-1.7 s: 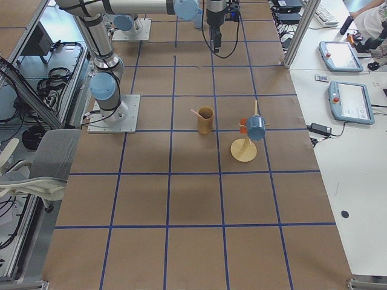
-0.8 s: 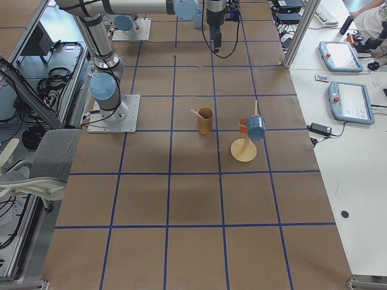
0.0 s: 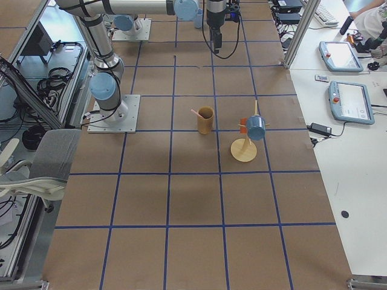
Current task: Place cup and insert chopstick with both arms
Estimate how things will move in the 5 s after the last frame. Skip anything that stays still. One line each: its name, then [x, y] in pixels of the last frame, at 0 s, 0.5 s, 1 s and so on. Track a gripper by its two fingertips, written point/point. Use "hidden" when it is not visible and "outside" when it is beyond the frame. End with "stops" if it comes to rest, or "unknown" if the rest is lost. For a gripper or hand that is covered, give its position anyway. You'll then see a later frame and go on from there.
robot's left gripper: outside outside outside outside outside outside outside outside [198, 5]/[198, 13] [197, 12]/[197, 19] [197, 17]/[197, 18]

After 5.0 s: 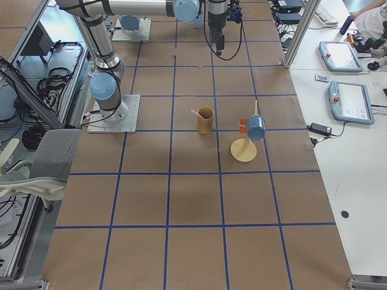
light blue cup: [198, 19] [196, 25] [194, 32] [192, 38] hidden hidden hidden [181, 59] stops
pink chopstick: [200, 117] [200, 117] [200, 117] [200, 117] [200, 117] [200, 117] [201, 117] [204, 115] [204, 110] [202, 91] [200, 70]
robot's left gripper: [197, 17]/[197, 18] [200, 13]/[200, 14] [203, 20]/[203, 21] [192, 41]/[192, 41] [182, 53]/[182, 53] [182, 57]/[182, 57] [185, 54]/[186, 58] [203, 34]/[204, 42] [209, 4]/[210, 12] outside outside
robot's right gripper: [215, 44]/[219, 55] [212, 60]/[217, 73] [200, 86]/[207, 100] [194, 102]/[201, 116] [190, 109]/[196, 122] [191, 113]/[194, 120] [191, 115]/[192, 117] [192, 111]/[192, 112] [192, 106]/[192, 107] [190, 96]/[190, 96] [191, 68]/[191, 69]

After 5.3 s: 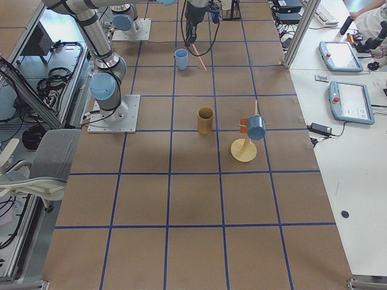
pink chopstick: [199, 57] [189, 43] [183, 39] [179, 40] [179, 43] [178, 47] [178, 49] [177, 52] [175, 50] stops
robot's right gripper: [188, 47]/[188, 48] [178, 26]/[177, 27] [170, 29]/[170, 29] [169, 29]/[169, 30] [168, 32]/[168, 33] [171, 37]/[171, 37] [172, 39]/[172, 39] [173, 38]/[172, 41] [181, 34]/[181, 41] [194, 27]/[195, 37] [204, 28]/[207, 39]

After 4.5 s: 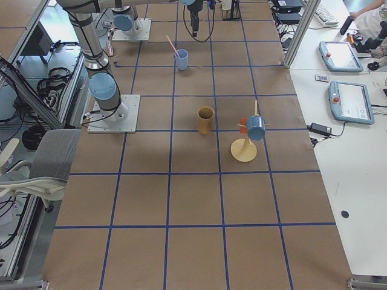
robot's right gripper: [193, 27]/[195, 37] [204, 28]/[206, 39] [208, 32]/[212, 44] [214, 32]/[218, 43] [216, 33]/[219, 45] [213, 36]/[215, 48] stops

